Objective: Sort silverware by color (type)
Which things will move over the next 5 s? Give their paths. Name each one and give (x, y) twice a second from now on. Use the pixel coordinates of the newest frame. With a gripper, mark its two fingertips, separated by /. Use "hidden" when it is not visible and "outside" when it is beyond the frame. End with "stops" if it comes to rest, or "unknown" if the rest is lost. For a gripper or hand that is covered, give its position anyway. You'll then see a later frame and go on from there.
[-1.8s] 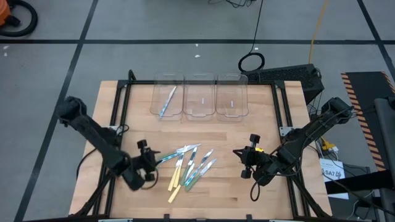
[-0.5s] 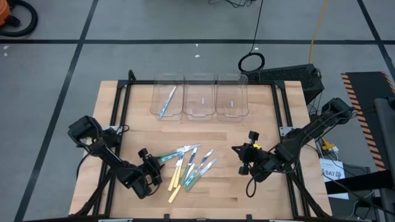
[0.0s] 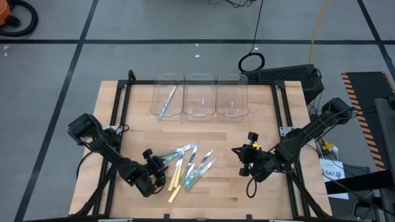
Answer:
blue patterned knife: (180, 154) (179, 154) (179, 154) (179, 154) (182, 154) (182, 153) (183, 150) (184, 140) (183, 127) (181, 118) (178, 113)
robot's left gripper: (164, 162)/(167, 169) (164, 162)/(167, 169) (166, 160)/(168, 164) (168, 161)/(170, 164) (168, 161)/(169, 163) (169, 160)/(170, 162) (170, 158)/(171, 160) (171, 148)/(172, 150) (170, 135)/(172, 137) (167, 123)/(168, 125) (166, 122)/(168, 124)

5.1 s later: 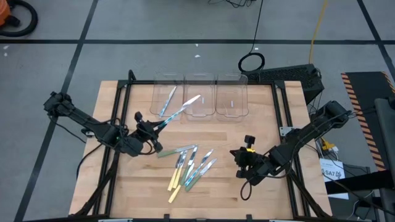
blue patterned knife: (178, 112) (177, 110) (176, 110) (174, 106) (171, 103) (167, 97) (169, 94) (169, 97) (167, 100) (165, 103) (164, 104)
robot's left gripper: (166, 122)/(167, 124) (165, 120)/(167, 122) (164, 120)/(166, 122) (164, 120)/(165, 121) (161, 115)/(162, 116) (157, 108)/(159, 109) (157, 103)/(159, 105) (160, 105)/(161, 107) (161, 102)/(163, 104) (161, 102)/(165, 104) (168, 121)/(171, 125)
robot's right gripper: (230, 151)/(230, 150) (220, 159)/(220, 159) (218, 159)/(218, 158) (218, 158)/(218, 158) (215, 156)/(215, 156) (216, 160)/(216, 160) stops

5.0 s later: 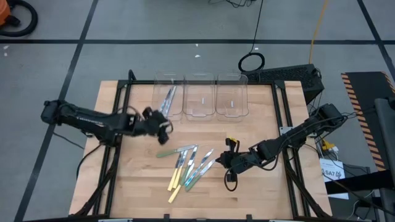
robot's left gripper: (168, 121)/(171, 125) (168, 134)/(170, 138) (170, 142)/(171, 146) (174, 146)/(175, 153) (176, 146)/(176, 153) (175, 148)/(175, 151) (175, 147)/(175, 149) (175, 147)/(175, 149) (177, 150)/(178, 152) (183, 153)/(183, 155) (184, 154)/(184, 154)
robot's right gripper: (215, 160)/(215, 160) (215, 160)/(215, 160) (215, 160)/(215, 160) (215, 160)/(215, 160) (215, 160)/(215, 160) (216, 161)/(216, 161) (216, 162)/(216, 162) (216, 162)/(216, 162) (216, 162)/(216, 162) (215, 159)/(215, 159) (205, 159)/(205, 151)

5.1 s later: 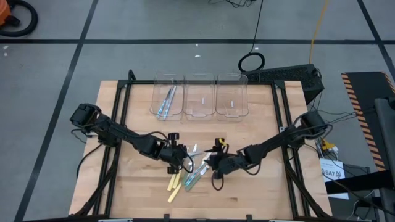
robot's left gripper: (184, 154)/(184, 154) (175, 149)/(175, 152) (176, 149)/(177, 157) (176, 148)/(176, 156) (179, 153)/(179, 154) (181, 155)/(181, 155) (174, 151)/(174, 153) (173, 150)/(173, 157) (165, 151)/(166, 157) (167, 153)/(167, 156) (167, 153)/(167, 155)
robot's right gripper: (204, 159)/(204, 151) (204, 167)/(203, 159) (204, 167)/(203, 159) (204, 167)/(203, 159) (204, 167)/(203, 159) (203, 164)/(203, 157) (204, 165)/(203, 157) (205, 164)/(205, 157) (205, 164)/(205, 156) (203, 156)/(203, 149) (202, 153)/(203, 146)

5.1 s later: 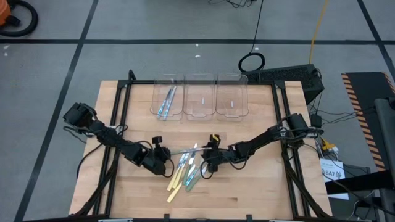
green-handled knife: (183, 152) (183, 152) (183, 152) (184, 150) (187, 151) (193, 152) (196, 156) (199, 158) (201, 156) stops
robot's left gripper: (167, 153)/(167, 155) (167, 154)/(167, 155) (167, 154)/(168, 155) (170, 151)/(170, 154) (176, 153)/(177, 159) (185, 155)/(185, 162) (187, 155)/(188, 162) (190, 155)/(190, 162) (191, 151)/(191, 157) (191, 151)/(191, 158) (191, 154)/(191, 156)
robot's right gripper: (201, 153)/(202, 146) (199, 152)/(199, 147) (201, 147)/(201, 144) (201, 146)/(201, 146) (210, 149)/(210, 149) (217, 152)/(217, 152) (220, 156)/(220, 156) (220, 156)/(220, 156) (217, 155)/(217, 155) stops

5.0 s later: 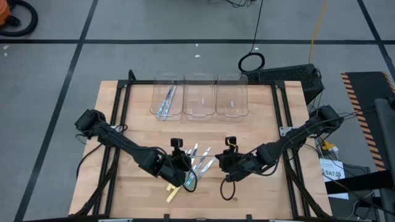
green-handled knife: (202, 157) (202, 160) (202, 170) (199, 161) (197, 153) (195, 145) (195, 142) (194, 139) (197, 136) (196, 134) (192, 136)
robot's left gripper: (191, 154)/(191, 156) (192, 160)/(192, 161) (193, 167)/(193, 168) (200, 171)/(200, 173) (201, 163)/(201, 165) (205, 145)/(205, 147) (205, 141)/(205, 143) (200, 135)/(201, 137) (198, 134)/(198, 136) (194, 133)/(195, 135) (193, 133)/(194, 134)
robot's right gripper: (215, 155)/(215, 155) (218, 157)/(218, 154) (223, 161)/(223, 157) (227, 159)/(227, 156) (233, 155)/(233, 152) (225, 148)/(226, 145) (210, 146)/(211, 143) (204, 139)/(205, 136) (204, 139)/(206, 134) (206, 132)/(209, 128) (208, 129)/(211, 125)

